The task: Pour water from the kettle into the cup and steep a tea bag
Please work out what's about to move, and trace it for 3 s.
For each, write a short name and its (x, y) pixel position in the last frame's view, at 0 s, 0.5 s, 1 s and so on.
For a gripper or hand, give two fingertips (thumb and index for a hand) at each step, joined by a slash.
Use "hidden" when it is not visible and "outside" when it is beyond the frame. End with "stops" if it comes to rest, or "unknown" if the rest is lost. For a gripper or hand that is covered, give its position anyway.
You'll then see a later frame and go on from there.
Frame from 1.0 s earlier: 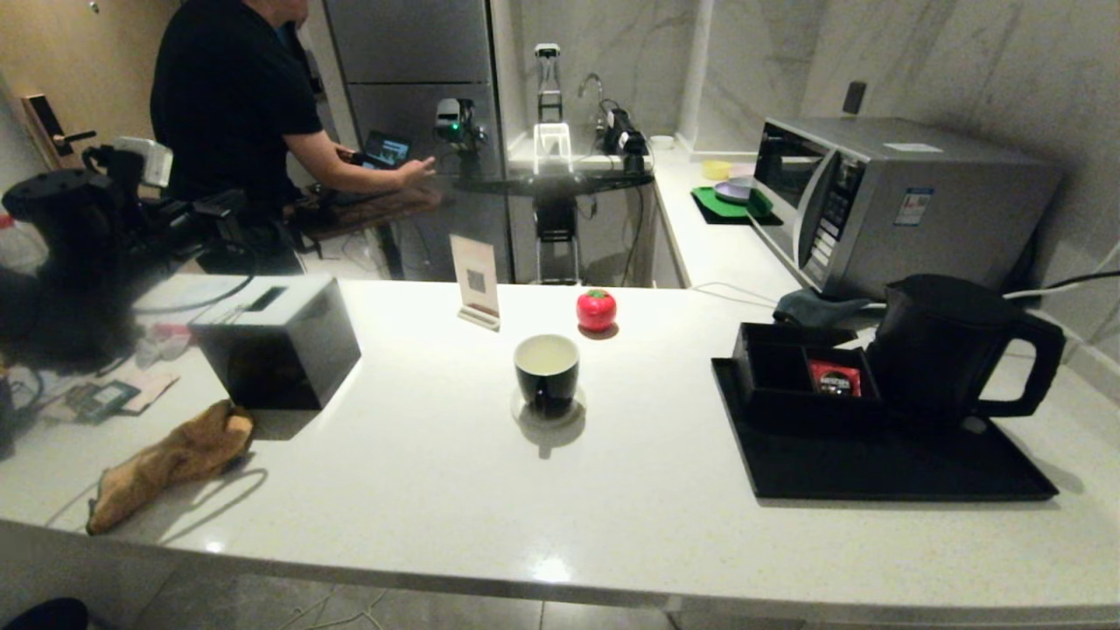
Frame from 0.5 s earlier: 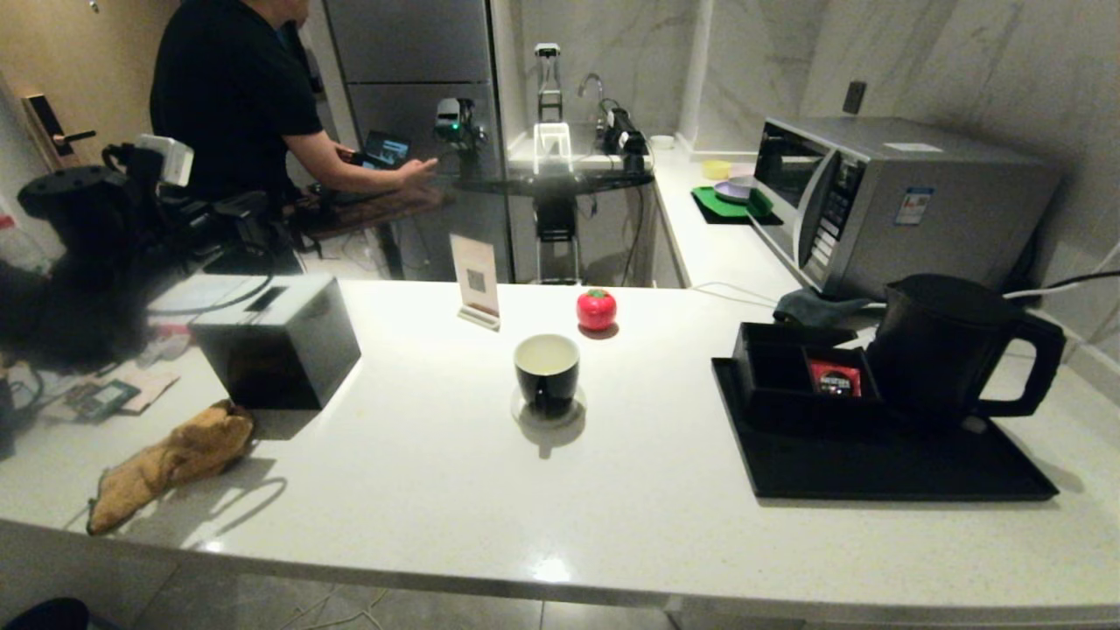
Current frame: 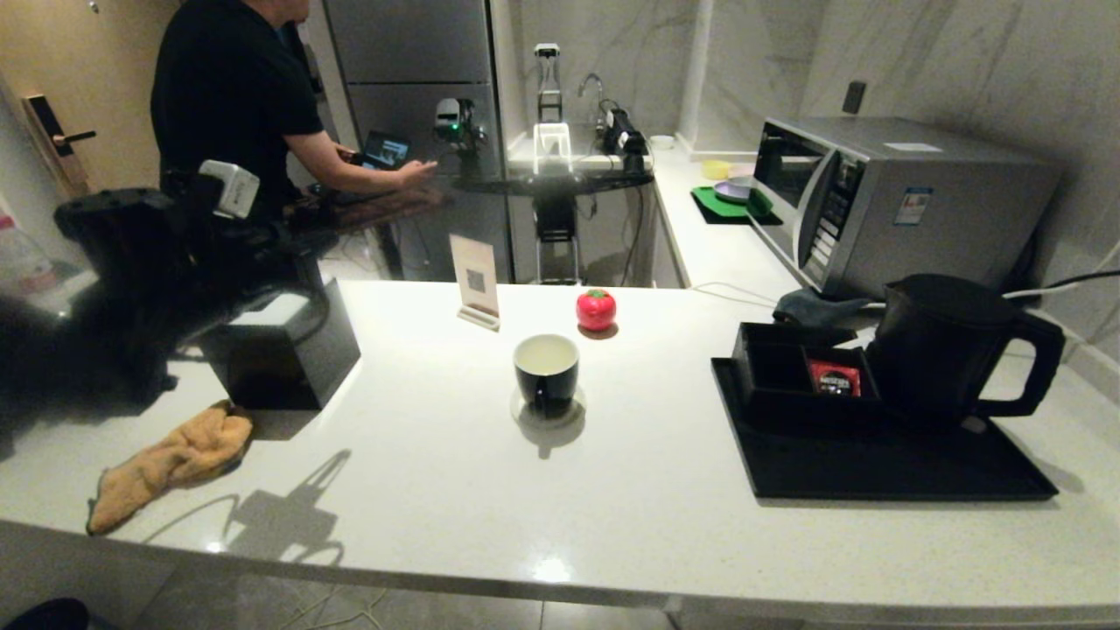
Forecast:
hand on the right: (436, 163)/(432, 171) (434, 158)/(434, 169) (427, 148)/(429, 159) (419, 135)/(422, 147) (410, 125)/(415, 139) (400, 110)/(405, 124) (396, 105)/(403, 118)
hand on the left: (353, 152)/(362, 159) (352, 151)/(361, 158) (344, 145)/(352, 152) (334, 139)/(341, 146) (324, 134)/(332, 141) (312, 130)/(319, 137) (308, 128)/(315, 135)
robot's left gripper: (331, 236)/(333, 236) (297, 383)/(299, 384) (165, 591)/(168, 592) outside outside stops

